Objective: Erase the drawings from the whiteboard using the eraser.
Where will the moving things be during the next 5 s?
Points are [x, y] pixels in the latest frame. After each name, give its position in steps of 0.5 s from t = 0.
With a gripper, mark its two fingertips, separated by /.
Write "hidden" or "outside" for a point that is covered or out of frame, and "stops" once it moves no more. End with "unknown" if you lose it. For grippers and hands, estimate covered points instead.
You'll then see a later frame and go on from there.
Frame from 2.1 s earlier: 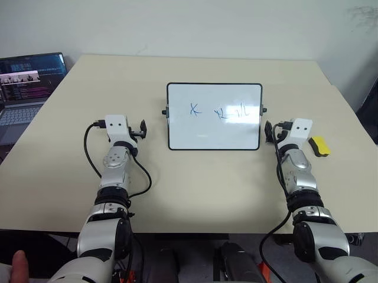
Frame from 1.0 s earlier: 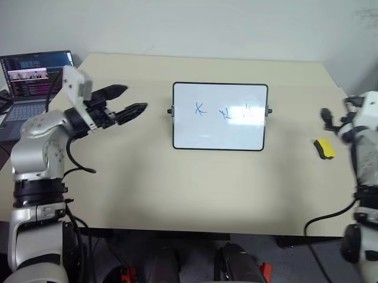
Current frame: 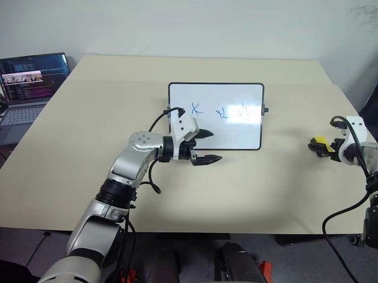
yellow and black eraser: [321, 146] [320, 143] [296, 125] [207, 85] [201, 96] [196, 111] [193, 121] [193, 116] [217, 106] [256, 113] [277, 116]
left gripper: [222, 157]/[214, 134] [217, 155]/[209, 132] [200, 147]/[189, 124] [165, 139]/[150, 120] [173, 140]/[158, 121] [173, 139]/[157, 120] [173, 138]/[157, 119] [175, 135]/[159, 115] [172, 133]/[157, 112] [169, 132]/[154, 111] [168, 130]/[154, 109]
right gripper: [308, 146]/[315, 138] [312, 142]/[316, 137] [288, 125]/[293, 120] [200, 88]/[208, 79] [195, 98]/[203, 90] [191, 112]/[199, 104] [187, 122]/[196, 115] [188, 118]/[196, 111] [211, 108]/[220, 100] [249, 115]/[259, 107] [269, 118]/[280, 111]

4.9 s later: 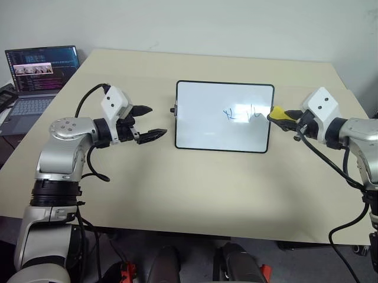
yellow and black eraser: [280, 118] [264, 111] [247, 103] [232, 98] [254, 105] [277, 112] [292, 118] [297, 118] [273, 98] [261, 100] [236, 127]
left gripper: [167, 130]/[153, 109] [172, 130]/[158, 109] [177, 130]/[164, 109] [181, 130]/[168, 109] [177, 127]/[163, 106] [172, 124]/[158, 102] [171, 124]/[157, 101] [172, 122]/[158, 100] [184, 130]/[172, 108] stops
right gripper: [272, 120]/[283, 112] [257, 113]/[267, 105] [241, 106]/[250, 98] [227, 101]/[236, 93] [248, 108]/[258, 100] [269, 114]/[280, 106] [283, 120]/[295, 112] [289, 120]/[300, 112] [268, 101]/[277, 94] [255, 102]/[264, 95] [231, 129]/[240, 122]

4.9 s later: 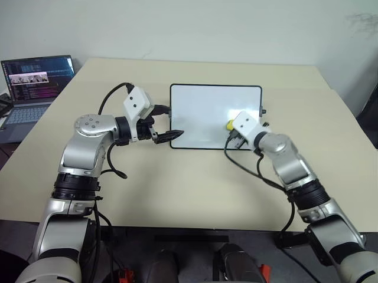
yellow and black eraser: [235, 128] [240, 123] [263, 111] [289, 91] [323, 130] [332, 150] [326, 151] [327, 153] [327, 154] [329, 155] [331, 157]
left gripper: [184, 131]/[172, 109] [184, 131]/[172, 109] [184, 131]/[171, 108] [194, 129]/[183, 105] [238, 148]/[229, 122] [255, 161]/[248, 135] [251, 161]/[245, 135] stops
right gripper: [230, 130]/[239, 123] [236, 125]/[244, 119] [258, 113]/[266, 107] [281, 93]/[292, 85] [317, 130]/[323, 124] [325, 150]/[330, 144] [320, 150]/[324, 145] [320, 152]/[325, 147] stops

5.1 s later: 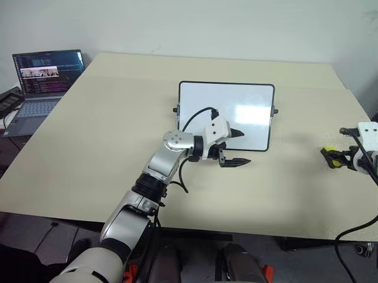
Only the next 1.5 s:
left gripper: [251, 160]/[245, 134] [217, 147]/[204, 129] [183, 133]/[164, 124] [162, 124]/[140, 121]
right gripper: [322, 155]/[328, 149] [305, 143]/[317, 140] [287, 132]/[305, 132] [277, 125]/[298, 127]

